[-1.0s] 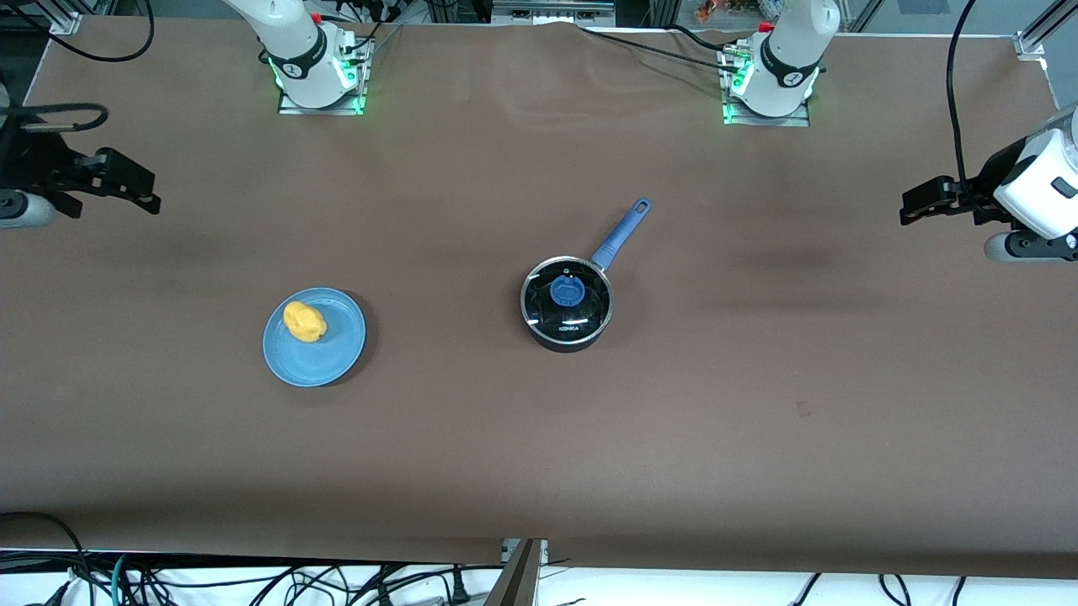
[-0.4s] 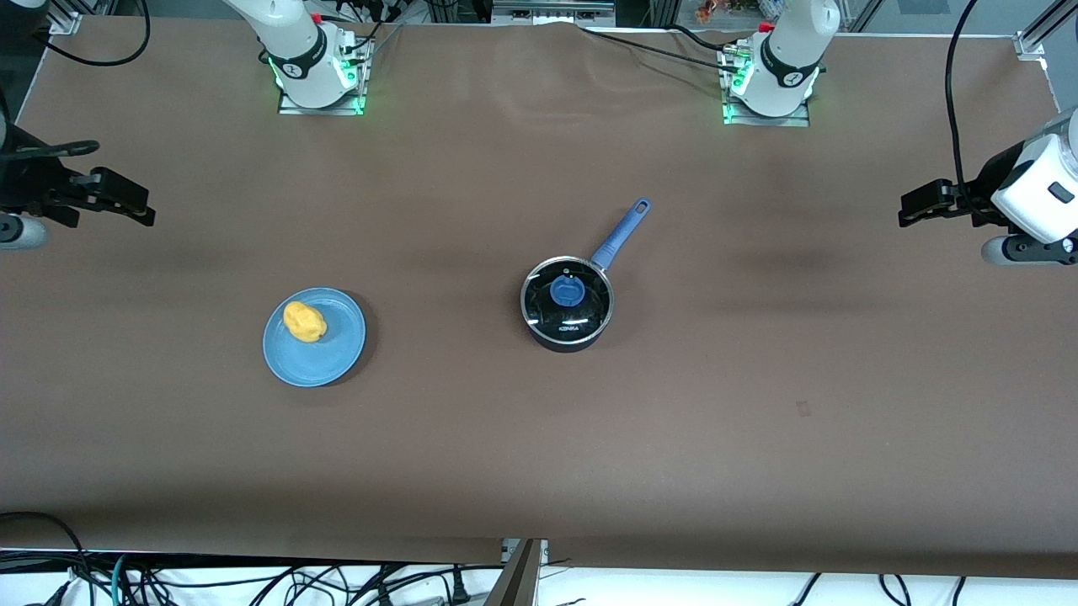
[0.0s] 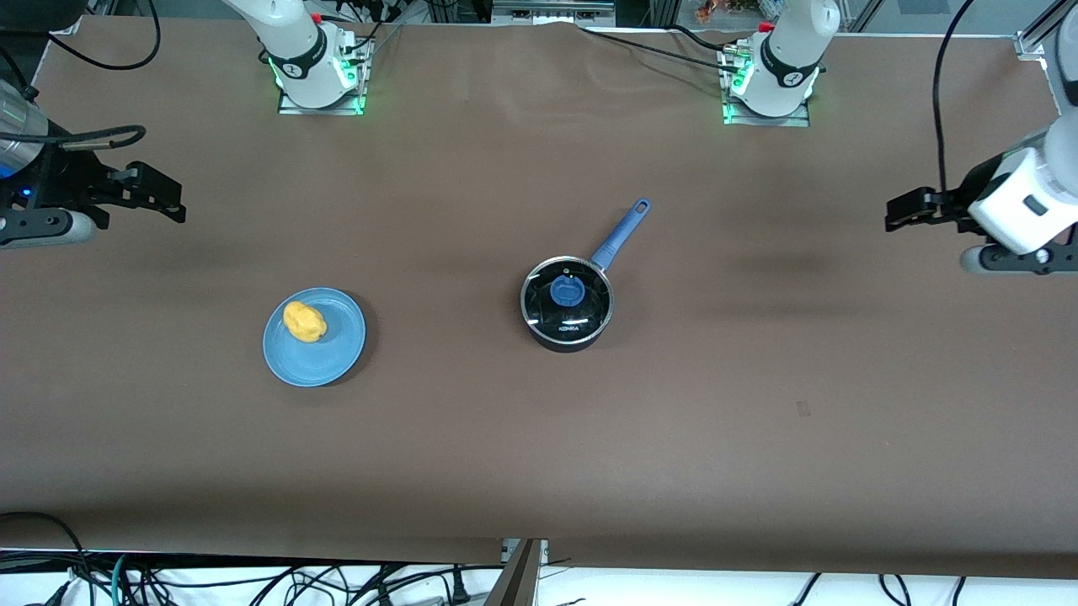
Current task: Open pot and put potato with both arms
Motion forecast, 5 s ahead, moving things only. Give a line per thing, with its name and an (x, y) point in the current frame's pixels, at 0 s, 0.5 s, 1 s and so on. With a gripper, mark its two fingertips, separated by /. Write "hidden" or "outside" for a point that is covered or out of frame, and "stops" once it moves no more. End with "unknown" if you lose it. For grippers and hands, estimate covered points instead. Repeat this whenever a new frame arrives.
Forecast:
yellow potato: (305, 322) (305, 322) (305, 322) (305, 322) (305, 322) (305, 322) (305, 322) (305, 322) (305, 322) (311, 319) (439, 291)
glass lid with blue knob: (566, 300) (566, 300) (566, 300) (566, 300) (566, 300) (566, 300) (567, 300) (572, 300) (576, 300) (669, 346) (776, 357)
robot's left gripper: (890, 224)/(956, 224) (717, 247)/(777, 238) (583, 273)/(635, 260) (538, 276)/(587, 272) (535, 274)/(583, 274) (536, 283)/(583, 283) (543, 289)/(585, 290) (550, 292)/(581, 292) (553, 288)/(585, 289) (647, 335)/(680, 337) (760, 349)/(792, 354)
robot's right gripper: (110, 222)/(180, 217) (101, 221)/(172, 216) (100, 222)/(171, 218) (132, 249)/(197, 245) (193, 298)/(248, 288) (250, 338)/(294, 315) (278, 341)/(316, 315) (282, 338)/(319, 311) (291, 338)/(317, 320) (290, 333)/(321, 317) (426, 290)/(458, 285)

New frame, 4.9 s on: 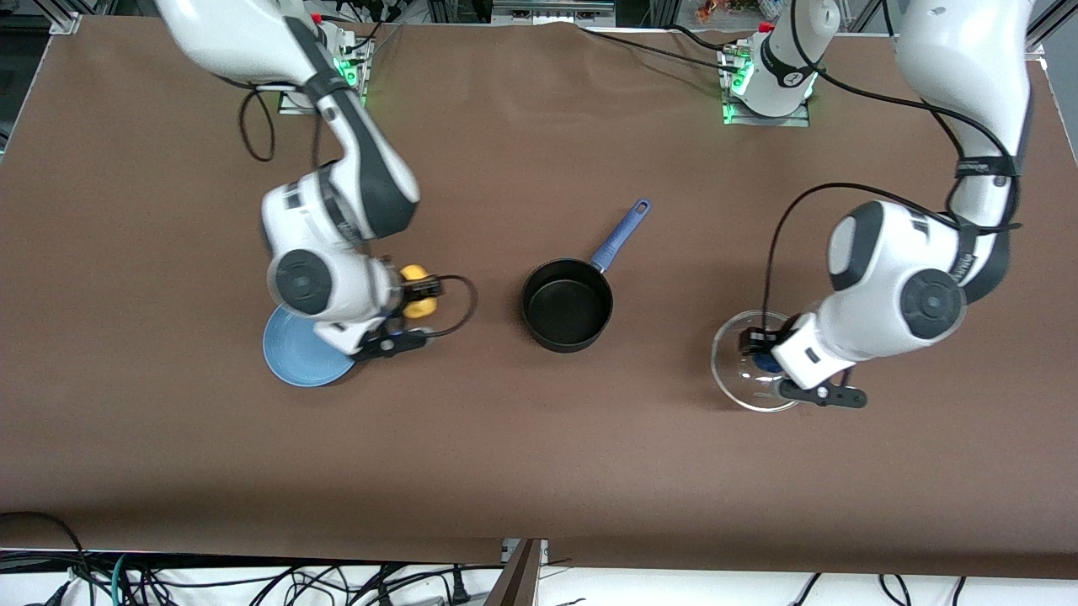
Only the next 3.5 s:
yellow potato: (418, 291) (534, 288) (554, 307) (557, 310) stops
glass lid with blue knob: (761, 360) (842, 344) (846, 336) stops
robot's left gripper: (744, 350)/(776, 355) (831, 334)/(859, 341) (834, 324)/(861, 330) (832, 321)/(864, 328) (885, 327)/(933, 337) (952, 273)/(1014, 275) (912, 215)/(979, 213) (905, 222)/(973, 220)
robot's right gripper: (399, 300)/(431, 293) (521, 274)/(554, 275) (539, 292)/(577, 297) (484, 318)/(533, 329) (352, 282)/(408, 291) (165, 176)/(226, 182) (134, 171)/(197, 177) (120, 182)/(185, 186)

